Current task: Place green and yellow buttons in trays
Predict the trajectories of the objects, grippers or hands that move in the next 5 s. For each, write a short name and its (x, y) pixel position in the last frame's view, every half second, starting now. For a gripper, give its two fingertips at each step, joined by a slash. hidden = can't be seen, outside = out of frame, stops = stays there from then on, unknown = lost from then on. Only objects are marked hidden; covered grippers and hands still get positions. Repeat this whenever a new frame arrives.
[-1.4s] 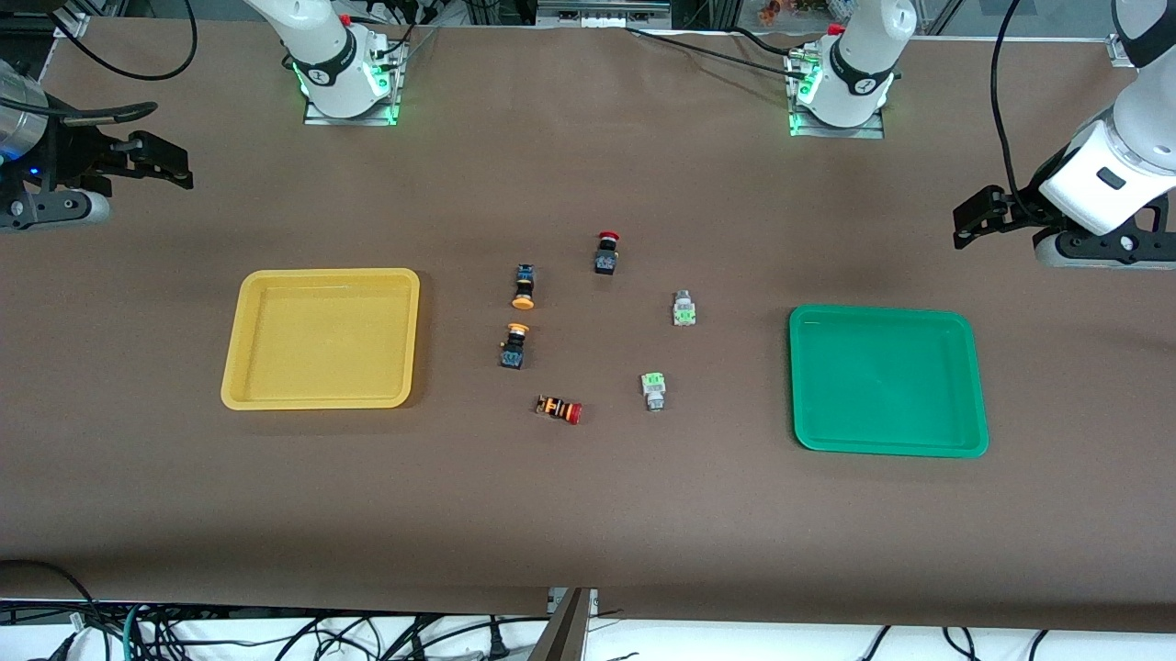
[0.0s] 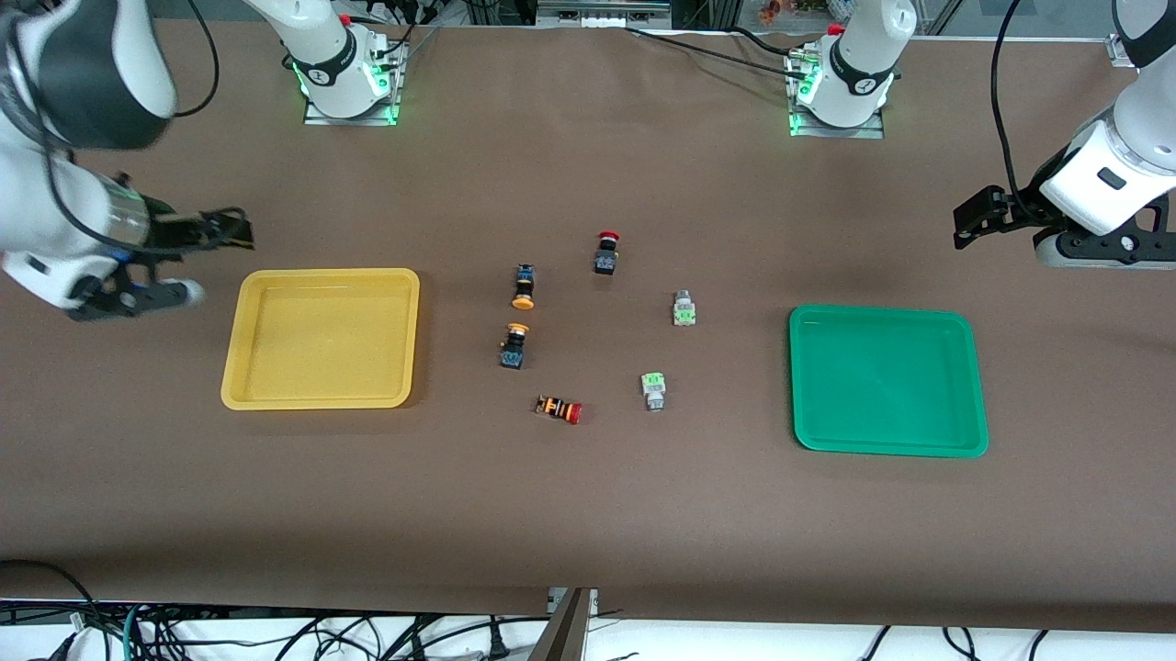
yellow push button: (524, 286) (524, 286) (524, 286) (524, 286) (488, 301) (443, 319) (321, 328) (286, 332) stops
green and white button: (684, 308) (684, 308) (684, 308) (684, 308) hidden hidden hidden hidden hidden hidden (843, 364)
robot's left gripper: (958, 242)/(1031, 244) (946, 245)/(1018, 248) (832, 308)/(892, 311) (715, 311)/(769, 309) (661, 312)/(708, 312) (654, 312)/(697, 312) (677, 306)/(697, 306) (782, 311)/(806, 314) (846, 362)/(868, 368) (824, 368)/(867, 379) (756, 384)/(812, 384)
robot's right gripper: (181, 255)/(246, 244) (373, 320)/(429, 315) (473, 305)/(523, 305) (500, 285)/(545, 287) (517, 282)/(535, 283) (432, 307)/(449, 306) (307, 325)/(325, 324) (265, 324)/(282, 325) (272, 328)/(295, 328) (320, 348)/(371, 336) (424, 356)/(475, 352)

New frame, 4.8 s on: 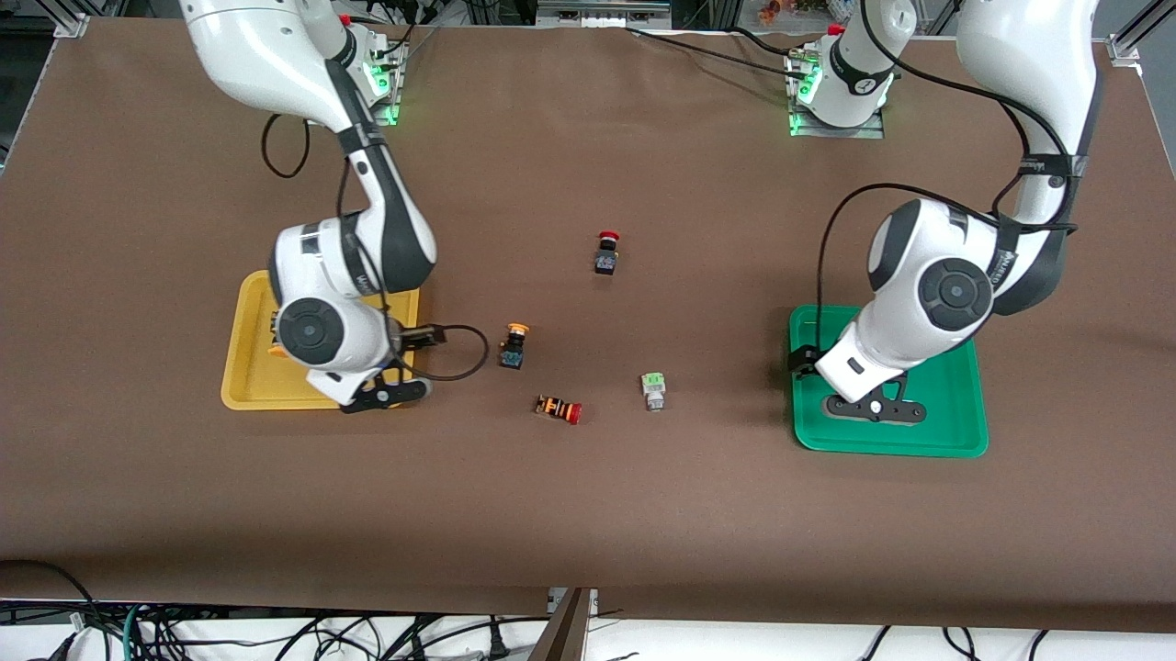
yellow push button: (513, 345) (513, 345) (513, 345) (476, 346) (389, 347) (347, 342) stops
green and white button: (654, 391) (654, 391) (654, 391) hidden hidden hidden (902, 397) (897, 393) (887, 387) stops
robot's left gripper: (800, 374)/(856, 380) (690, 384)/(742, 380) (641, 387)/(691, 384) (631, 384)/(678, 382) (641, 386)/(664, 386) (693, 392)/(716, 391) (850, 390)/(875, 394) (898, 385)/(920, 391) (889, 376)/(934, 389) (963, 323)/(1032, 337) (1028, 265)/(1112, 274)
robot's right gripper: (378, 352)/(429, 341) (474, 349)/(524, 352) (486, 350)/(525, 356) (487, 356)/(508, 359) (381, 359)/(404, 357) (337, 350)/(359, 347) (319, 350)/(367, 344) (313, 348)/(367, 340) (272, 333)/(327, 324) (187, 271)/(251, 261) (106, 180)/(183, 172)

